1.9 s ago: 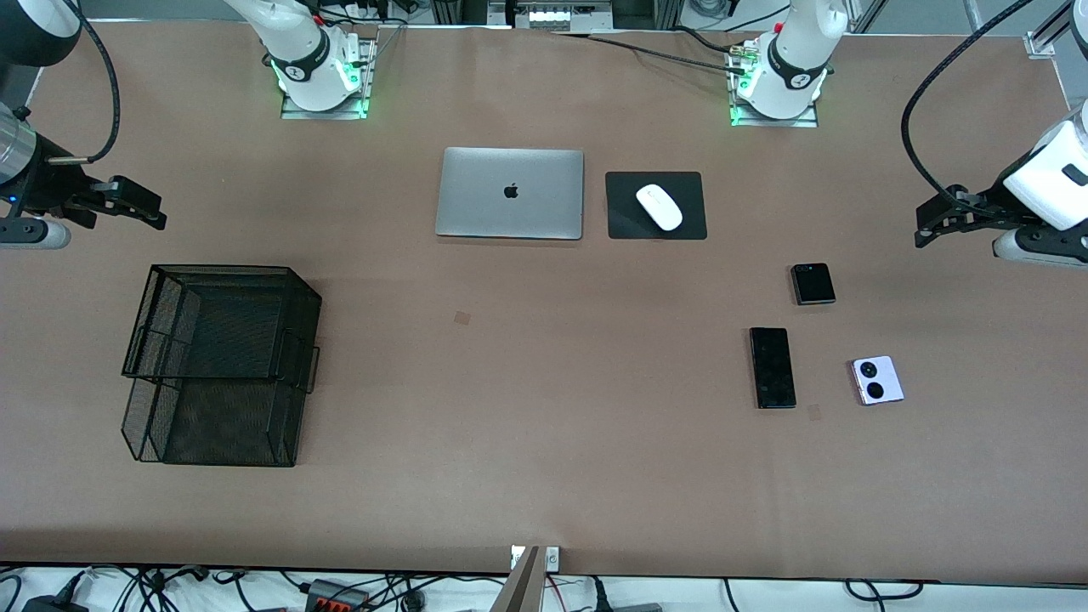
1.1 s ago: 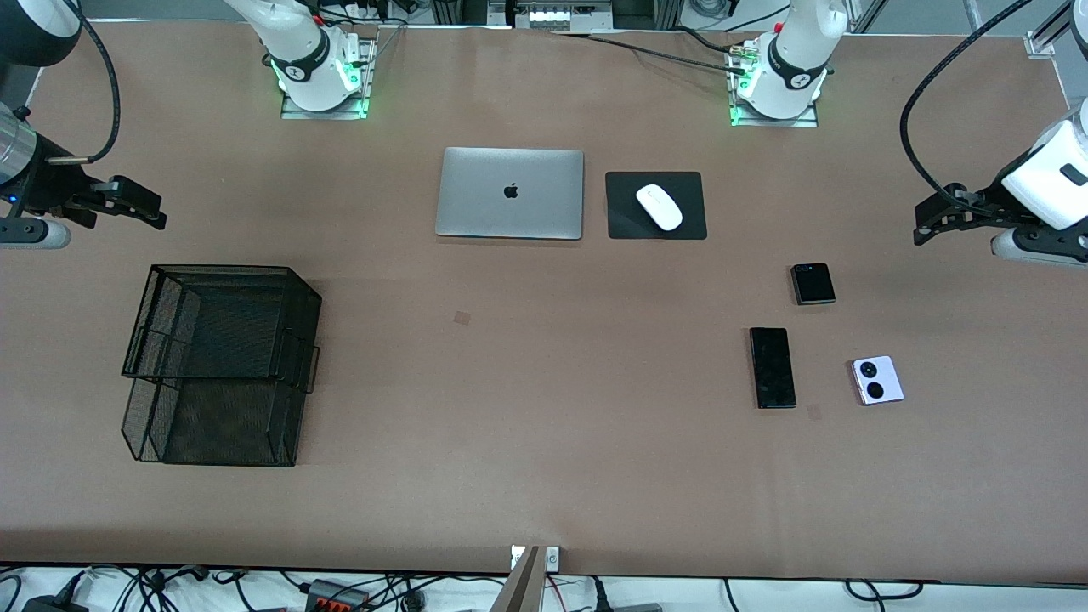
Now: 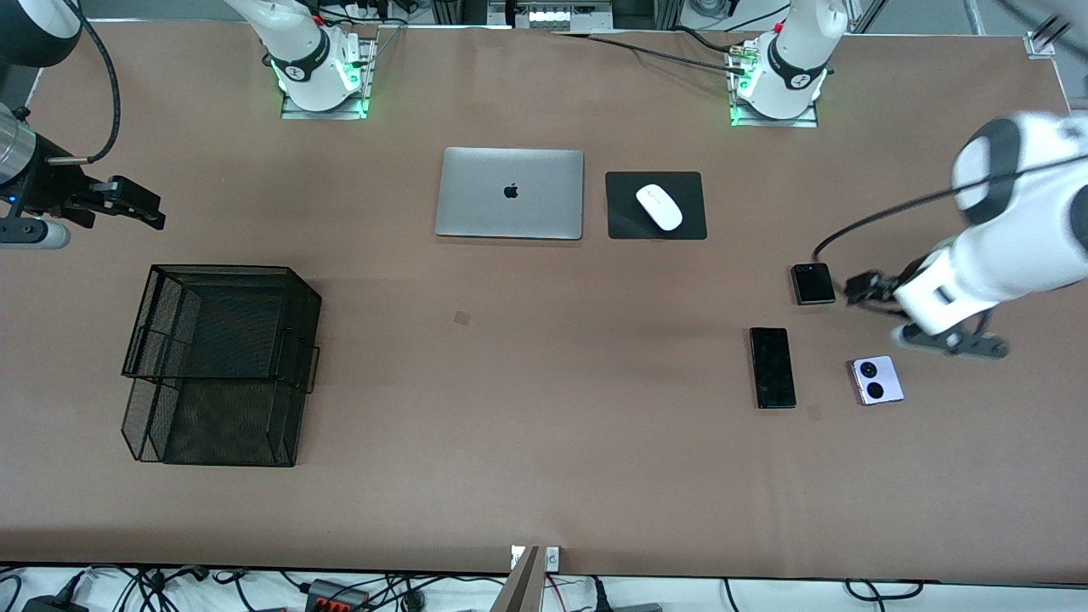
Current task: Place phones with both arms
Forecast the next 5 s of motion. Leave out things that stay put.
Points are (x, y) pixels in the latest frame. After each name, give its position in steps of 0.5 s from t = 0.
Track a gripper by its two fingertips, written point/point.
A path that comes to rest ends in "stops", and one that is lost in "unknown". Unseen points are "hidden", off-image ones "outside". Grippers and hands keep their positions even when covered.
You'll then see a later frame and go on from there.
long black phone: (772, 367) (772, 367) (772, 367) (772, 367) (772, 367) (762, 375) (652, 351) (555, 333) (528, 327) stops
robot's left gripper: (850, 299)/(908, 308) (774, 357)/(824, 368) (752, 365)/(797, 374) (750, 364)/(794, 372) (749, 363)/(790, 369) (741, 370)/(778, 377) (632, 342)/(671, 351) (522, 321)/(558, 328) (502, 320)/(543, 328) (535, 332)/(581, 336) (691, 344)/(741, 341)
robot's right gripper: (95, 223)/(159, 224) (99, 226)/(162, 227) (102, 228)/(165, 229) (103, 228)/(166, 229) (104, 229)/(167, 230) (107, 230)/(169, 231) (107, 230)/(169, 231) (120, 240)/(182, 240) (135, 259)/(195, 259) (168, 271)/(224, 269) (269, 297)/(322, 285)

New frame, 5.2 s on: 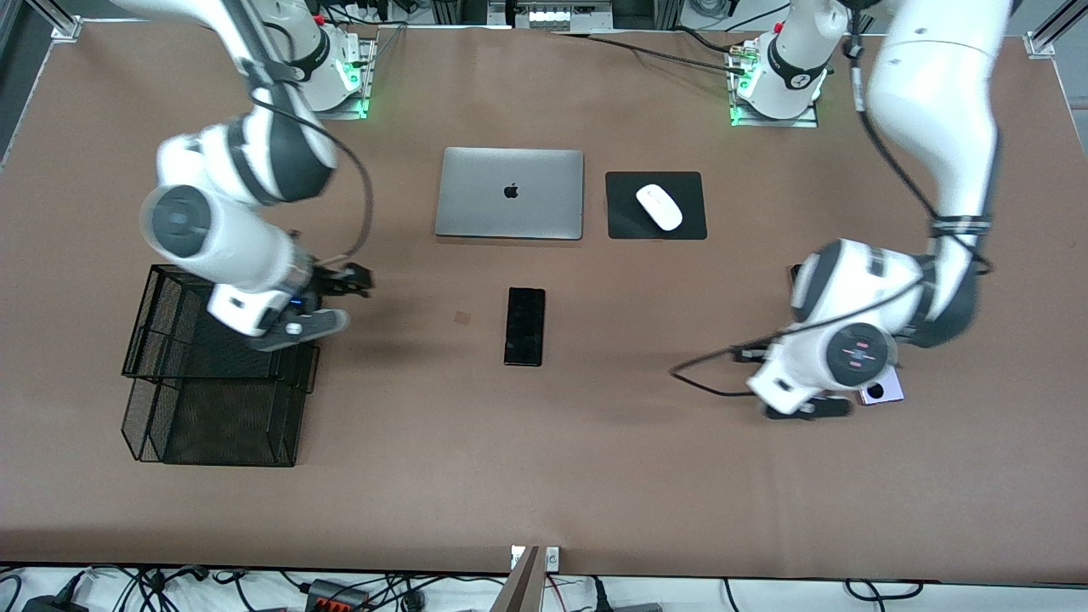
long black phone: (525, 326) (525, 326) (525, 326) (525, 326) (525, 326) (525, 326) (524, 331) (448, 357) (321, 351) (255, 323) (251, 323)
lilac folded flip phone: (877, 379) hidden (877, 379) (876, 379) (874, 379) (872, 379) (840, 358) (746, 336) (665, 328) hidden hidden
robot's left gripper: (745, 352)/(797, 348) (862, 379)/(911, 371) (863, 380)/(909, 375) (851, 380)/(896, 375) (849, 379)/(893, 376) (851, 380)/(888, 377) (815, 355)/(855, 357) (727, 333)/(768, 336) (583, 314)/(623, 320) (518, 296)/(554, 302) (518, 300)/(561, 306)
robot's right gripper: (312, 308)/(363, 294) (429, 316)/(477, 305) (478, 312)/(523, 308) (501, 307)/(544, 307) (504, 309)/(547, 308) (504, 310)/(547, 309) (506, 316)/(541, 315) (435, 336)/(476, 337) (290, 335)/(334, 333) (219, 285)/(264, 286) (224, 281)/(266, 283)

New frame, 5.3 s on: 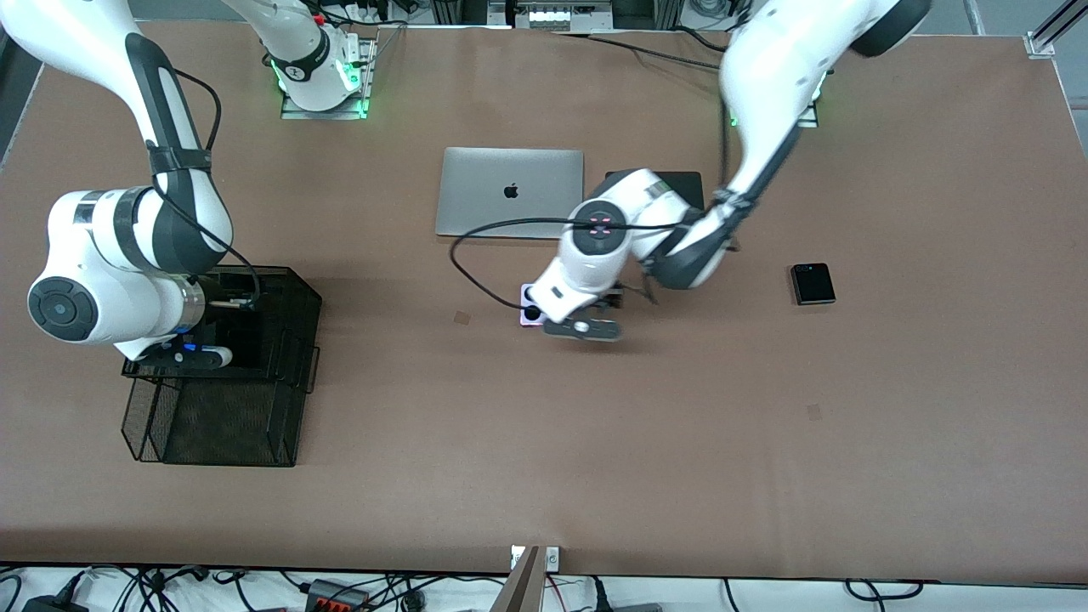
lilac folded flip phone: (539, 304) (539, 304) (539, 304) (539, 304) (539, 304) (539, 304) hidden hidden hidden (258, 317) (220, 321)
robot's left gripper: (551, 304)/(598, 307) (686, 304)/(742, 300) (777, 302)/(834, 301) (814, 302)/(866, 303) (811, 298)/(860, 298) (792, 287)/(835, 283) (787, 285)/(829, 284) (790, 286)/(832, 284) (791, 285)/(828, 284) (800, 293)/(836, 292) (721, 316)/(762, 324)
robot's right gripper: (222, 297)/(263, 300) (218, 313)/(270, 315) (364, 326)/(416, 318) (471, 322)/(516, 311) (506, 306)/(550, 300) (519, 309)/(562, 305) (520, 313)/(562, 308) (514, 314)/(553, 311) (375, 328)/(421, 332) (216, 319)/(264, 320) (162, 315)/(205, 312)

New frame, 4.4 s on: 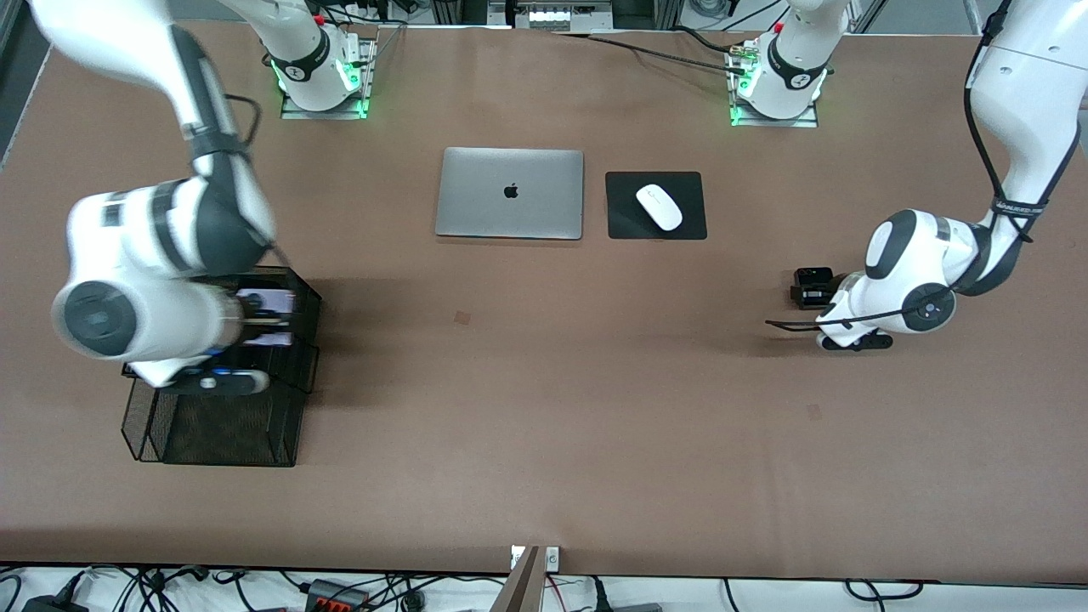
lilac folded flip phone: (267, 316) (228, 320) (189, 325) (194, 326) (194, 326) hidden hidden (194, 326) stops
small black folded phone: (816, 289) hidden hidden (561, 316) (548, 308) stops
robot's left gripper: (796, 289)/(832, 288) (751, 316)/(792, 322) (614, 313)/(653, 318) (548, 315)/(584, 320) (530, 304)/(565, 310) (538, 314)/(582, 320) (642, 330)/(696, 334) (758, 312)/(822, 326) (877, 258)/(945, 271) (902, 240)/(973, 250) (930, 239)/(1001, 245)
robot's right gripper: (241, 321)/(289, 323) (164, 313)/(209, 311) (172, 330)/(214, 327) (150, 337)/(202, 332) (217, 342)/(271, 340) (255, 356)/(308, 353) (295, 359)/(349, 353) (429, 340)/(477, 333) (504, 316)/(549, 313) (523, 307)/(567, 308) (527, 308)/(570, 308)

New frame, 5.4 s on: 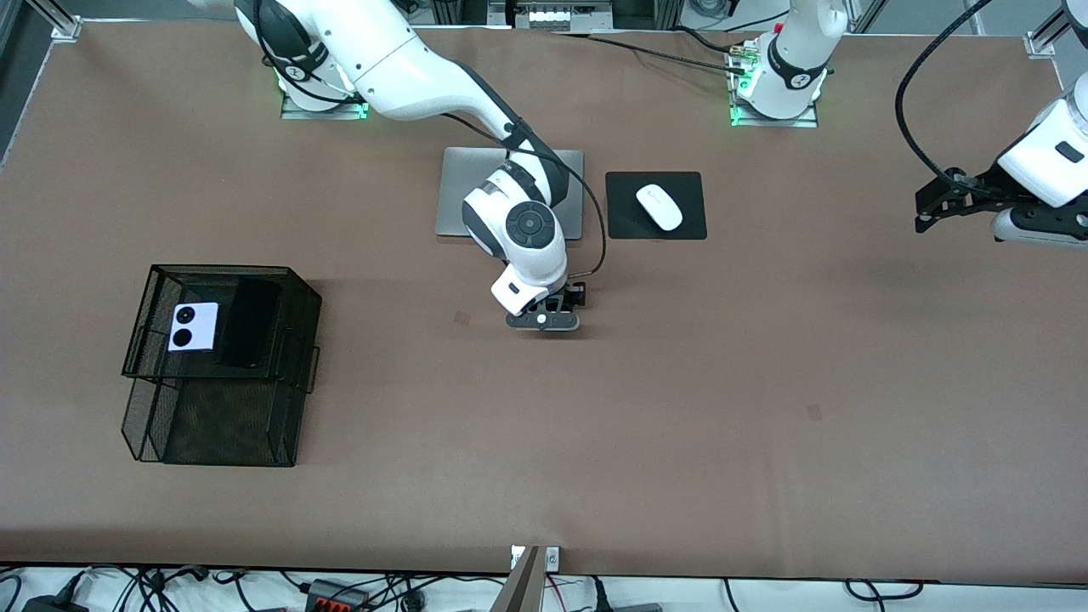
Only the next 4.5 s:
small black folded phone: (547, 308) (493, 335) (340, 383) (218, 409) stops
robot's right gripper: (533, 308)/(568, 308) (492, 331)/(530, 336) (311, 384)/(355, 388) (187, 405)/(232, 405) (188, 410)/(231, 411) (190, 406)/(236, 408) (126, 418)/(183, 419) (107, 357)/(167, 357) (81, 307)/(144, 308) (75, 273)/(138, 275)

